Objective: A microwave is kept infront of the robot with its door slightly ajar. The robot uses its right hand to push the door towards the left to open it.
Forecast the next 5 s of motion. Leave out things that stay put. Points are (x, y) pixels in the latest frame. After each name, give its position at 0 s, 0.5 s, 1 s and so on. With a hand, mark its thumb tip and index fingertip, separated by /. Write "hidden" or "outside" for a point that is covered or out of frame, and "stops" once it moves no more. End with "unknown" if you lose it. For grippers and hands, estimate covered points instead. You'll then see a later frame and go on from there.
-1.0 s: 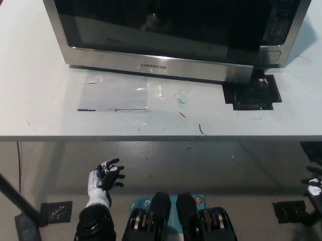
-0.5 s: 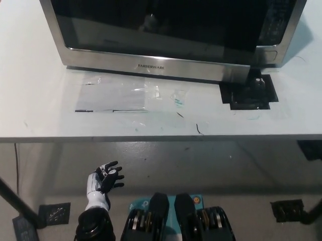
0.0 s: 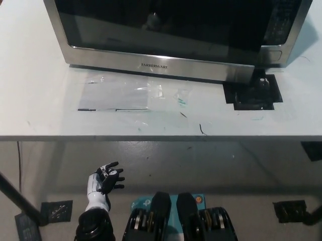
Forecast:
microwave door with steel frame: (157, 31) (157, 31) (157, 31) (155, 32) (152, 38) (151, 53) (145, 67) (123, 81) (85, 98) (68, 106) (66, 106)
left robot hand: (123, 170)/(118, 163) (124, 170)/(120, 163) (126, 169)/(122, 161) (127, 169)/(123, 161) (127, 169)/(123, 161) (127, 170)/(123, 162) (127, 171)/(123, 163) (129, 169)/(125, 162) (132, 166)/(129, 159) (134, 165)/(131, 158) (135, 164)/(131, 156)
right robot hand: outside (319, 36)/(316, 15) (284, 33)/(292, 21) (267, 23)/(279, 11) (259, 38)/(271, 26) (246, 74)/(255, 59) (228, 108)/(231, 90) (206, 137)/(203, 118) (183, 167)/(175, 145) (188, 174)/(180, 149) (263, 177)/(256, 159)

